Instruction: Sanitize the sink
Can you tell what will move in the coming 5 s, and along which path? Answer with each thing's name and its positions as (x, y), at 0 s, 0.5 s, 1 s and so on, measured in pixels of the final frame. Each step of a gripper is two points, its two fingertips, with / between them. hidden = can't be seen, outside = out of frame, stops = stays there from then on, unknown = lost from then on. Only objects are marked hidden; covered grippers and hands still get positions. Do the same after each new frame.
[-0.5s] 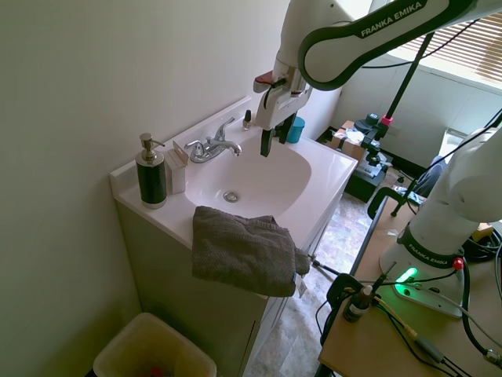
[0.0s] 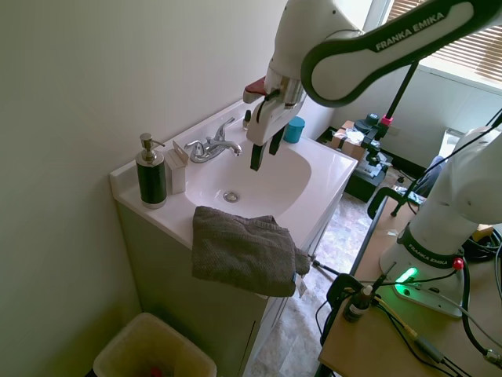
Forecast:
gray folded towel: (246, 251) (246, 251) (246, 251) (247, 252) (248, 247) (251, 229) (256, 216) (263, 206) (271, 187) (268, 180) (257, 187)
gripper: (271, 155)/(255, 170) (255, 195)/(236, 215) (255, 228)/(237, 252) (258, 237)/(240, 261) (254, 238)/(240, 255) (246, 217)/(238, 221) (255, 220)/(247, 222) (264, 210)/(258, 213) (276, 188)/(271, 192) (271, 177)/(267, 182) (263, 190)/(258, 195)

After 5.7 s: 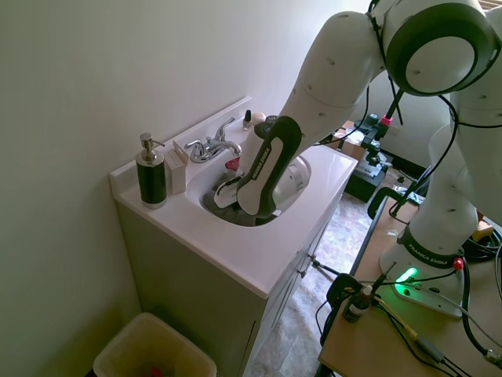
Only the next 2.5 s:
gray folded towel: (238, 207) (230, 208) (239, 210) (252, 213) (251, 216) (249, 219)
gripper: (241, 207)/(235, 211) (229, 214)/(222, 216) (224, 215)/(216, 215) (252, 217)/(246, 219) (245, 206)/(239, 210) (247, 211)/(242, 216)

